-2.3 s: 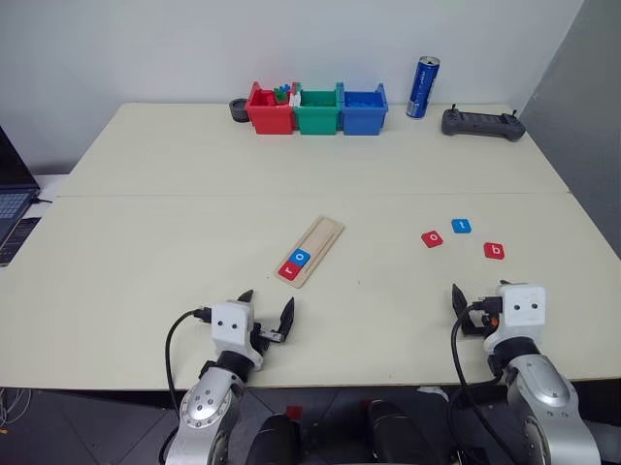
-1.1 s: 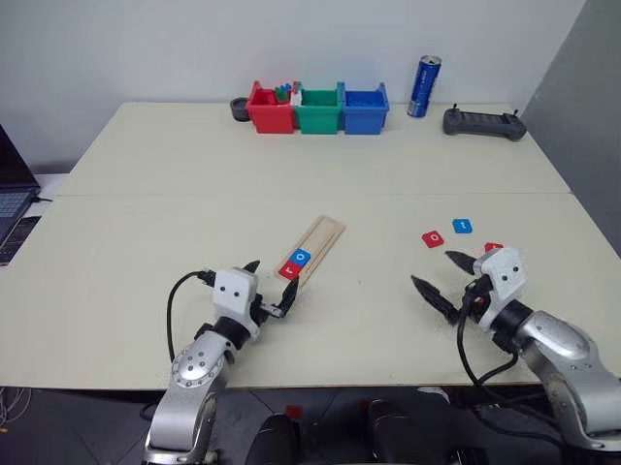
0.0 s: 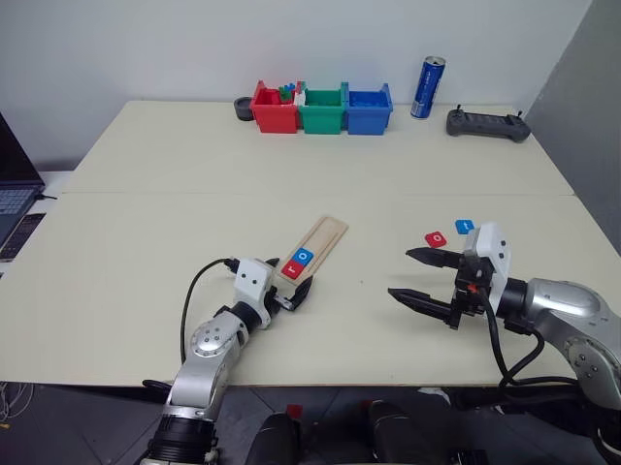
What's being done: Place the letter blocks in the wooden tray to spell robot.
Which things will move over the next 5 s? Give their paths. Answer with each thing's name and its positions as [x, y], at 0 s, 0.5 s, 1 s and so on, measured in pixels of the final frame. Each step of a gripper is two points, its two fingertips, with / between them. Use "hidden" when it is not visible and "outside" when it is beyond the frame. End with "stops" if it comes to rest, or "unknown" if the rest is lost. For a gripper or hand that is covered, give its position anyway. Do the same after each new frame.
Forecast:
left gripper: [279, 258]/[313, 275] [285, 254]/[318, 272] [288, 253]/[321, 270] [290, 254]/[323, 268] [289, 253]/[322, 269] [289, 253]/[313, 266] [291, 253]/[309, 264] [288, 250]/[315, 265] [289, 250]/[321, 267] stops
right gripper: [387, 290]/[406, 253] [386, 285]/[405, 249] [386, 283]/[406, 248] [386, 281]/[406, 245] [385, 278]/[405, 242] [384, 275]/[405, 239] stops

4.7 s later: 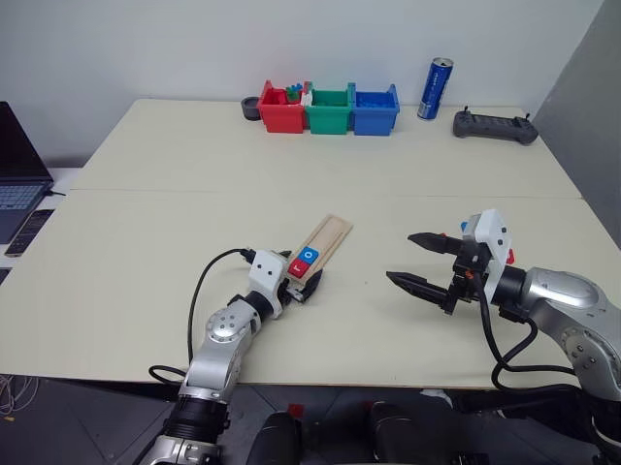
wooden tray: [318, 249] [317, 250] [325, 259] [350, 276] [366, 294] [374, 295] [378, 297] [381, 298] stops
red letter r block: [298, 267] [296, 269] [298, 274] [312, 282] [326, 293] [334, 293] [339, 293] [342, 294] stops
blue letter o block: [309, 255] [307, 256] [311, 263] [331, 277] [345, 292] [353, 292] [358, 293] [361, 294] stops
left gripper: [291, 251]/[323, 268] [292, 252]/[319, 269] [299, 256]/[320, 279] [321, 264]/[330, 297] [339, 277]/[342, 312] [346, 277]/[348, 312] [352, 277]/[353, 313] [354, 277]/[356, 315] [357, 277]/[359, 317] [346, 278]/[354, 320] [332, 281]/[348, 322]
right gripper: [385, 273]/[407, 237] [386, 273]/[407, 237] [392, 277]/[412, 240] [406, 286]/[422, 245] [408, 286]/[425, 245] [408, 284]/[426, 245] [411, 292]/[427, 251] [414, 303]/[428, 259] [418, 314]/[429, 267] [429, 290]/[450, 254] [444, 261]/[477, 237]

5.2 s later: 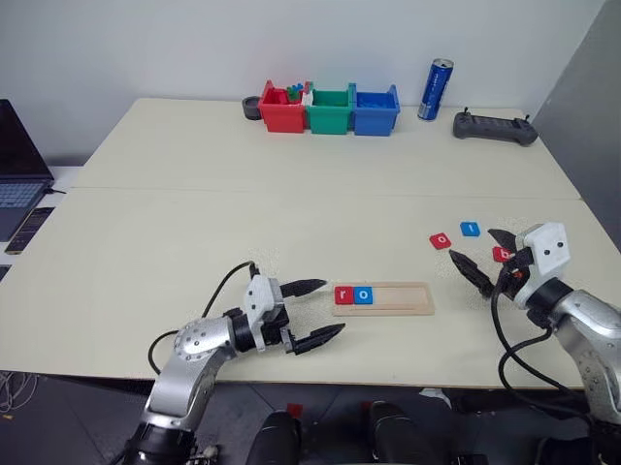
red letter b block: [503, 255] [503, 254] [502, 254] [500, 257] [490, 277] [477, 302] [477, 304] [476, 304] [451, 299] [420, 292] [389, 286]
right gripper: [449, 250]/[487, 231] [463, 249]/[505, 238] [474, 250]/[515, 245] [484, 256]/[517, 255] [480, 279]/[501, 276] [463, 292]/[494, 280] [460, 288]/[493, 261] [464, 324]/[470, 285] [441, 321]/[445, 287] [412, 309]/[416, 282] [383, 296]/[386, 276]

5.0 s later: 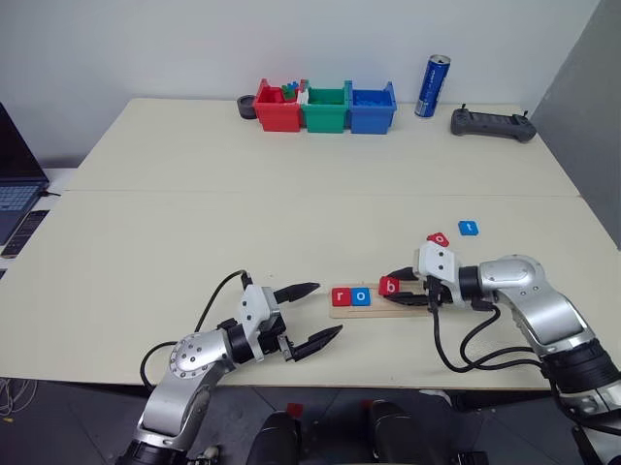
red letter b block: [389, 286] [382, 293] stops
red letter o block: [438, 240] [438, 240] [438, 240] [438, 240] [436, 240] [435, 239] [436, 239] [450, 252] [465, 280] [461, 296] [460, 295]
left gripper: [320, 285]/[343, 325] [319, 283]/[342, 324] [317, 286]/[341, 325] [317, 286]/[341, 325] [322, 282]/[345, 322] [326, 279]/[349, 319] [327, 277]/[350, 319] [326, 282]/[349, 324] [326, 283]/[350, 325] [329, 280]/[352, 323] [332, 278]/[355, 320]
right gripper: [383, 296]/[386, 276] [376, 304]/[378, 282] [376, 303]/[377, 281] [376, 305]/[376, 283] [392, 278]/[407, 258] [409, 250]/[437, 234] [420, 241]/[447, 228] [439, 256]/[460, 249] [452, 281]/[481, 274] [442, 289]/[471, 268] [454, 301]/[457, 260]

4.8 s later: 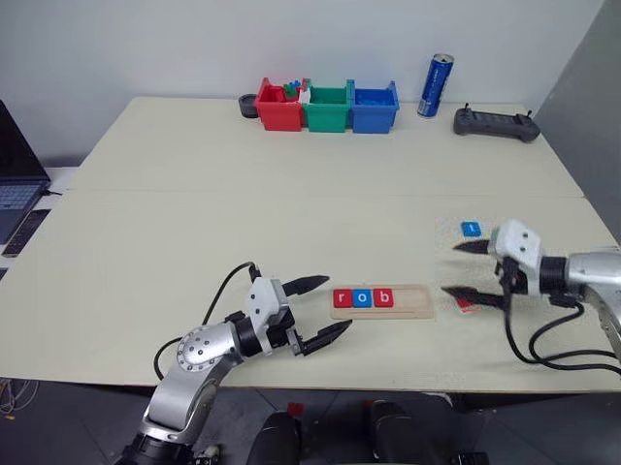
red letter o block: [467, 301] [455, 292] [454, 294] [408, 289] [402, 294] [400, 293] [400, 292] [400, 290] [400, 290] [399, 292] [399, 296]
right gripper: [441, 288]/[452, 248] [459, 307]/[457, 271] [456, 305]/[453, 282] [409, 300]/[407, 278] [404, 305]/[402, 284] [400, 299]/[399, 277] [398, 288]/[398, 267] [396, 277]/[397, 258] [395, 270]/[395, 268] [396, 281]/[396, 278] [403, 290]/[403, 287]

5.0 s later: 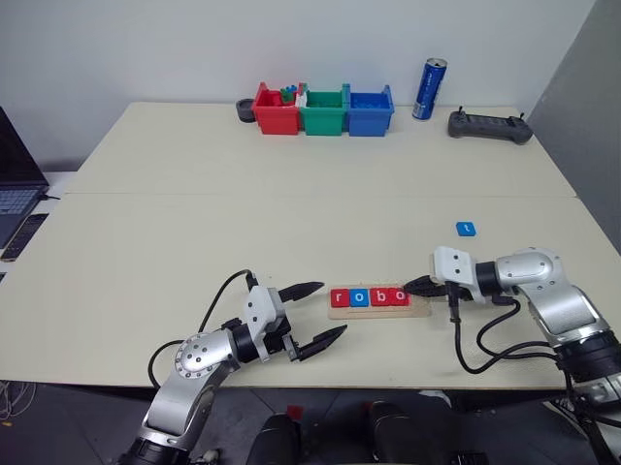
blue letter t block: [466, 229] [466, 229] [466, 229] [466, 229] [466, 229] [466, 229] [466, 229] [466, 238] [471, 265] [476, 292] [475, 297]
right gripper: [403, 290]/[403, 287] [415, 295]/[416, 293] [406, 297]/[407, 294] [421, 273]/[426, 264] [444, 243]/[456, 227] [452, 219]/[491, 213] [455, 232]/[477, 228] [456, 243]/[477, 237] [449, 261]/[470, 243] [442, 278]/[462, 249] [455, 301]/[467, 264]

